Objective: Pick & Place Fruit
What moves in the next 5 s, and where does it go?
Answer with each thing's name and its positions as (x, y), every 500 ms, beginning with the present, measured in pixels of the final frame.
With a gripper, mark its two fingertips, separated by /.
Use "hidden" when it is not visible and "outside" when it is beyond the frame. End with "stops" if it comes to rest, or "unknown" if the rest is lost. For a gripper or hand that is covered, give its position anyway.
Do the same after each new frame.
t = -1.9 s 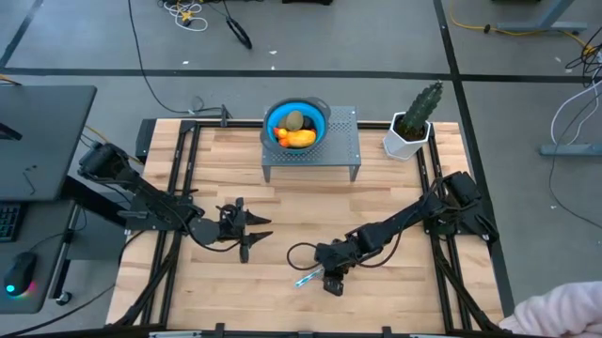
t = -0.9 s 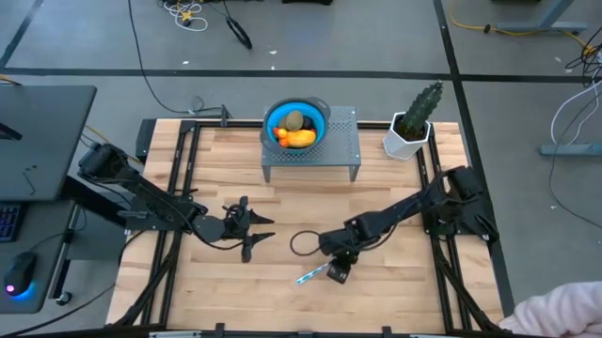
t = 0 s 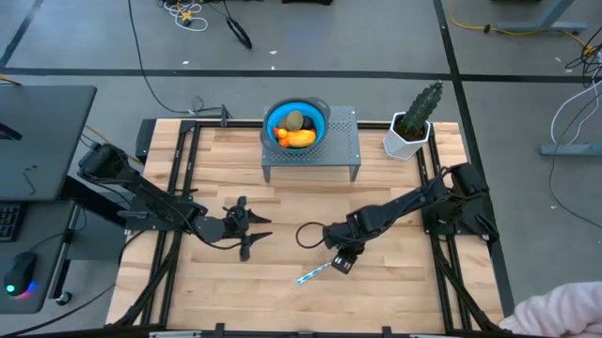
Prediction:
knife with blue patterned handle: (327, 266) (329, 263) (330, 260) (331, 249) (331, 239) (330, 238) (330, 238) (329, 238) (332, 228) (338, 200) (344, 173)
robot's right gripper: (346, 260)/(349, 256) (344, 263)/(347, 259) (347, 257)/(350, 253) (333, 222)/(335, 218) (332, 244)/(335, 239) (333, 248)/(338, 239) (333, 246)/(338, 237) (336, 248)/(339, 242) (338, 244)/(339, 242) (339, 238)/(340, 236) (346, 197)/(347, 197)

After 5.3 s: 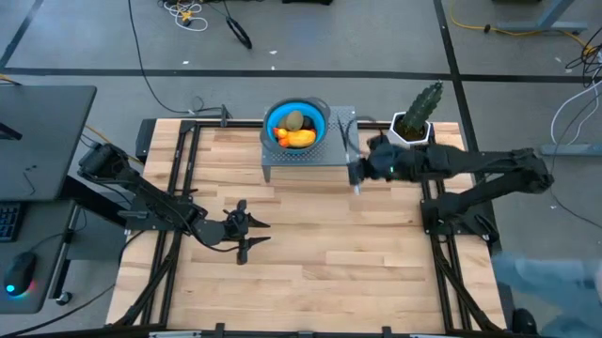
knife with blue patterned handle: (348, 157) (344, 150) (341, 143) (338, 137) stops
robot's left gripper: (270, 227)/(271, 238) (271, 224)/(272, 235) (272, 225)/(272, 236) (272, 225)/(272, 236) (272, 225)/(272, 236) (272, 225)/(272, 236) (271, 221)/(272, 232) (270, 204)/(274, 214) (268, 189)/(273, 198) (264, 172)/(270, 180) (264, 170)/(270, 178)
robot's right gripper: (350, 167)/(351, 166) (345, 139)/(347, 139) (337, 140)/(339, 141) (337, 141)/(339, 141) (338, 140)/(341, 141) (336, 139)/(339, 140) (339, 131)/(342, 131) (337, 164)/(340, 160) (336, 206)/(337, 201) (336, 213)/(337, 208) (333, 217)/(334, 212)

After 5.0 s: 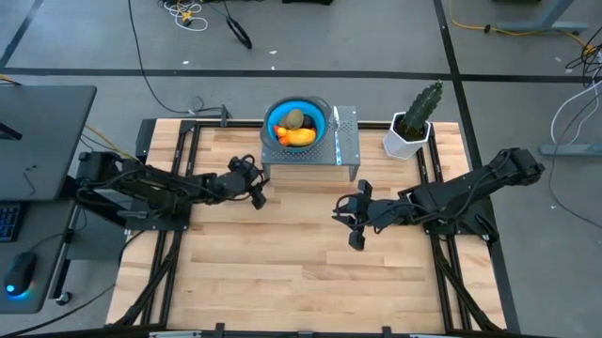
robot's left gripper: (264, 170)/(270, 178) (265, 180)/(270, 188) (265, 190)/(267, 200) (265, 195)/(266, 205) (265, 193)/(267, 203) (269, 191)/(271, 202) (269, 190)/(269, 195) (251, 196)/(251, 196) (238, 201)/(238, 201) stops
robot's right gripper: (333, 217)/(334, 212) (334, 221)/(335, 216) (329, 216)/(330, 210) (327, 203)/(328, 197) (326, 199)/(327, 194) (325, 198)/(327, 192) (350, 177)/(351, 176) (364, 192)/(364, 192) (374, 201)/(374, 201) (375, 210)/(375, 210) (372, 205)/(372, 205)

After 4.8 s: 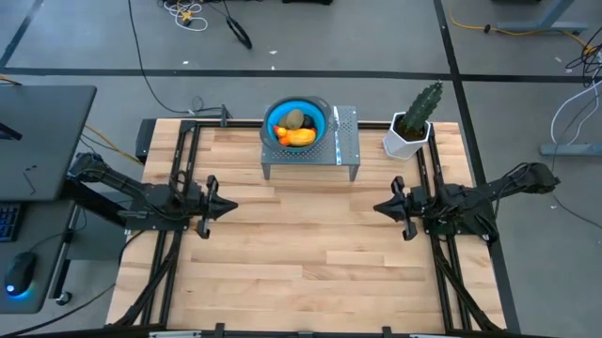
robot's left gripper: (238, 205)/(238, 205) (239, 207)/(239, 208) (239, 206)/(239, 207) (238, 203)/(238, 203) (243, 197)/(243, 198) (243, 202)/(243, 202) (239, 200)/(239, 200) (242, 200)/(242, 200) (241, 192)/(241, 194) stops

